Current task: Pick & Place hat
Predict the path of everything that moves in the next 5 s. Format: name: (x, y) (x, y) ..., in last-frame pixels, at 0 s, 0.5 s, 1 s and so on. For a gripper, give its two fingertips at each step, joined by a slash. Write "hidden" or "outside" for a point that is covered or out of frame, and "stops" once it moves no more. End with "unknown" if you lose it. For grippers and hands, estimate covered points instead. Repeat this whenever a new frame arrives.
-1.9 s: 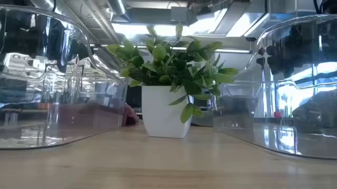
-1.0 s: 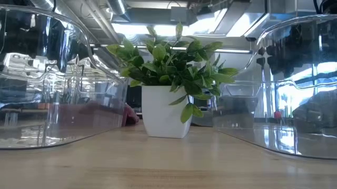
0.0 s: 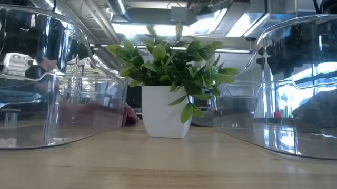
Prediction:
robot's right gripper: (257, 44)/(256, 53) (257, 44)/(256, 53) (257, 44)/(256, 53) (257, 44)/(256, 53) (257, 44)/(256, 53) (257, 45)/(257, 54) (256, 41)/(257, 53) (262, 7)/(259, 25) (271, 31)/(271, 45) (324, 68)/(318, 78) outside/(331, 85)

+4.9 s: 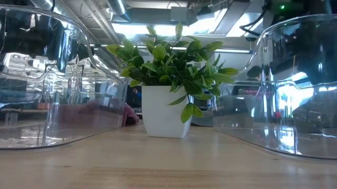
gray baseball cap: (319, 114) (319, 114) (321, 111) (318, 102) (286, 65) (254, 35) (257, 51) (261, 67) (264, 76) stops
robot's right gripper: outside/(327, 83) outside outside outside (280, 15)/(280, 16) outside outside (260, 5)/(259, 7) (254, 19)/(251, 22) outside (224, 7)/(223, 13)

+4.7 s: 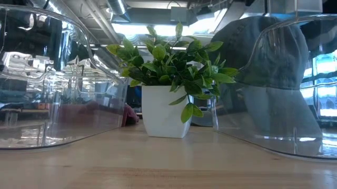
gray baseball cap: (223, 112) (223, 112) (223, 112) (223, 112) (223, 112) (223, 112) (223, 110) (230, 70) (238, 33) hidden (282, 6)
robot's right gripper: outside (213, 34)/(215, 39) (239, 74)/(245, 76) (257, 92)/(271, 96) (244, 97)/(258, 108) (243, 98)/(253, 107) (239, 94)/(241, 96) (224, 30)/(225, 32) outside outside outside

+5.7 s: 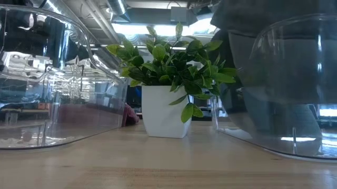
gray baseball cap: (278, 34) (274, 59) (274, 66) (274, 70) stops
robot's left gripper: (93, 55)/(93, 54) (93, 60)/(94, 59) (94, 64)/(95, 63) (94, 64)/(95, 63) (95, 63)/(95, 62) (103, 46)/(103, 43) (136, 60)/(136, 58) (131, 88)/(130, 87) (127, 107)/(125, 107) (136, 107)/(133, 106) (152, 104)/(141, 106)
robot's right gripper: outside outside outside outside outside outside outside (252, 0)/(244, 6) outside/(242, 4) (236, 11)/(237, 16) (235, 14)/(237, 20)

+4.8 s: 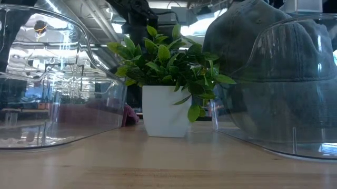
maroon baseball cap: (98, 114) (98, 114) (98, 114) (98, 115) (98, 115) (98, 115) (100, 114) (107, 103) (117, 78) (126, 54) (130, 25)
robot's left gripper: (149, 105)/(141, 106) (149, 105)/(139, 107) (145, 106)/(133, 107) (138, 114)/(126, 114) (131, 121)/(120, 122) (130, 123)/(123, 124) (129, 122)/(128, 122) (141, 97)/(141, 97) (138, 58)/(138, 58) (128, 29)/(128, 29) (122, 0)/(122, 0)
robot's right gripper: (236, 12)/(238, 18) (233, 20)/(235, 25) (231, 25)/(233, 29) (231, 25)/(233, 29) (231, 25)/(233, 29) (231, 25)/(233, 29) (231, 25)/(233, 29) (230, 25)/(233, 28) (229, 30)/(233, 32) (230, 35)/(234, 37) (229, 35)/(235, 37)

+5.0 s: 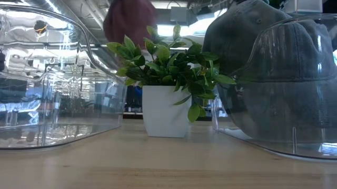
maroon baseball cap: (130, 25) (96, 24) (80, 46) (81, 61) (82, 71) (81, 78) stops
robot's left gripper: (122, 0)/(122, 0) outside outside (86, 20)/(85, 19) (91, 27)/(90, 26) (94, 34)/(90, 28) (123, 17)/(120, 11) (102, 40)/(102, 37) (100, 50)/(99, 47) (101, 41)/(99, 37) (100, 40)/(99, 36)
robot's right gripper: (229, 35)/(235, 37) (230, 35)/(235, 38) (233, 38)/(238, 40) (234, 39)/(238, 40) (234, 39)/(238, 40) (234, 39)/(238, 40) (230, 36)/(235, 38) (231, 30)/(233, 38) (242, 34)/(244, 42) (245, 39)/(247, 45) (252, 42)/(253, 49)

